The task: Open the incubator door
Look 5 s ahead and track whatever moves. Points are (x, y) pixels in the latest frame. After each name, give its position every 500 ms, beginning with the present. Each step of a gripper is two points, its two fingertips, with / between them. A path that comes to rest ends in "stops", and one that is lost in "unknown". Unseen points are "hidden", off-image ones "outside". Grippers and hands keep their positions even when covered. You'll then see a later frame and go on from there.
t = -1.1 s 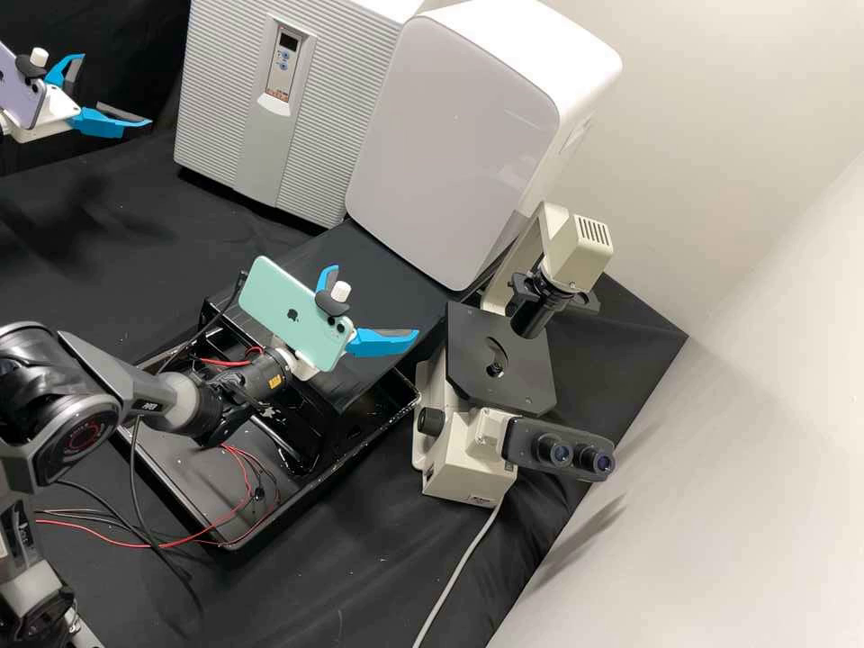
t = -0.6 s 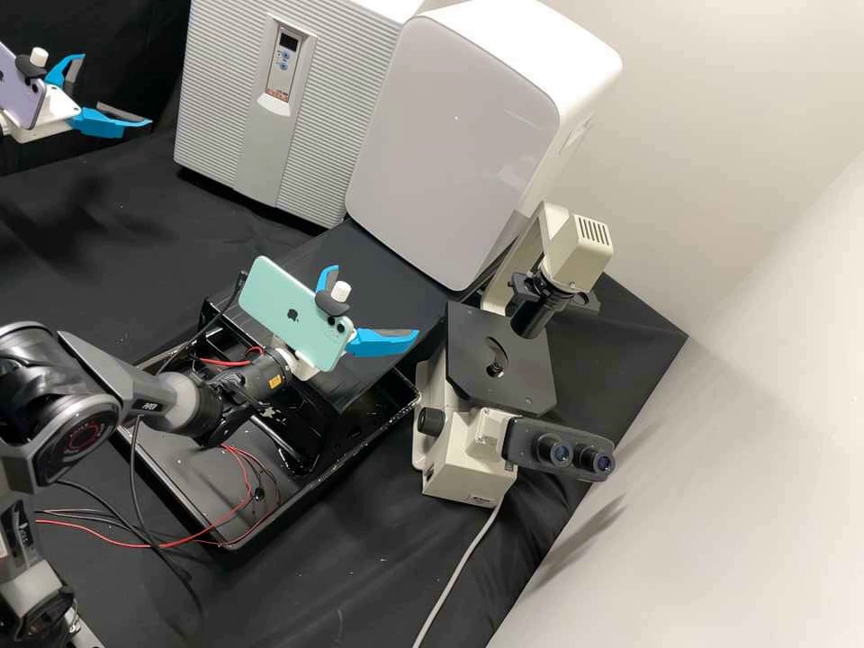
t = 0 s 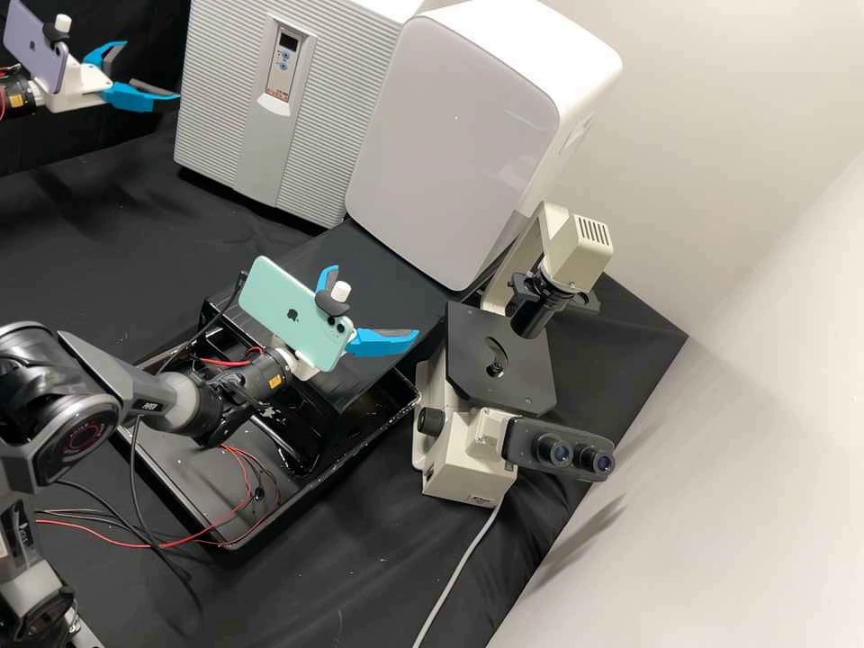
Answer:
left gripper: (127, 42)/(180, 96) (164, 8)/(215, 64) (203, 32)/(251, 81) (195, 38)/(244, 83) (190, 43)/(239, 95) (189, 45)/(236, 100) (188, 39)/(235, 99) (188, 36)/(235, 94) (188, 38)/(231, 83) (188, 40)/(227, 76) (186, 47)/(222, 80)

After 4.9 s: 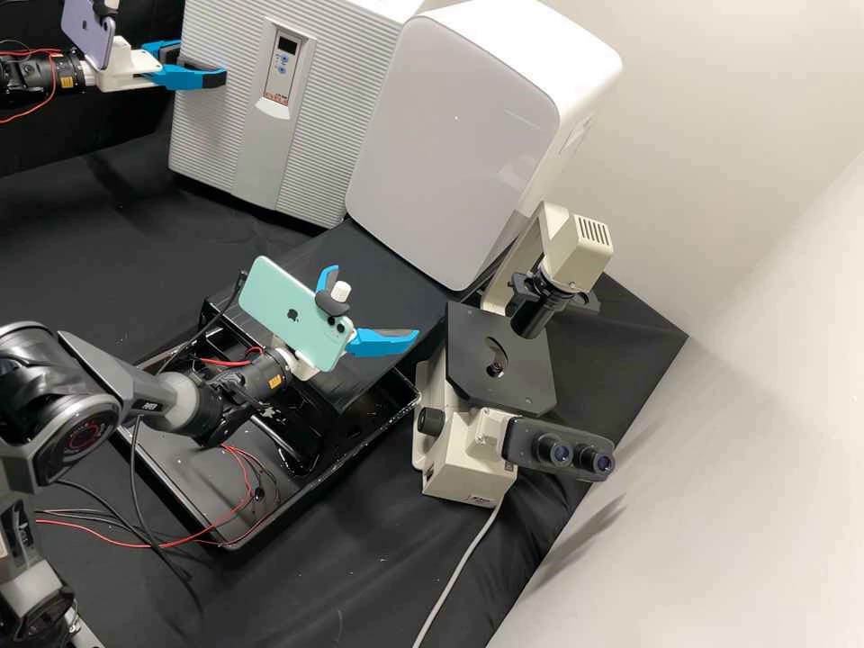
white ribbed incubator door: (275, 103) (274, 111) (273, 119) (273, 119) (273, 119) (273, 119) (276, 123) (293, 138) (308, 150) stops
left gripper: (188, 42)/(225, 76) (181, 66)/(208, 99) (174, 90)/(190, 121) (154, 69)/(164, 93) (147, 58)/(155, 77) (155, 49)/(165, 68) (186, 62)/(195, 86) (218, 98)/(224, 120) (224, 111)/(229, 132) (153, 47)/(170, 74) (100, 53)/(139, 94)

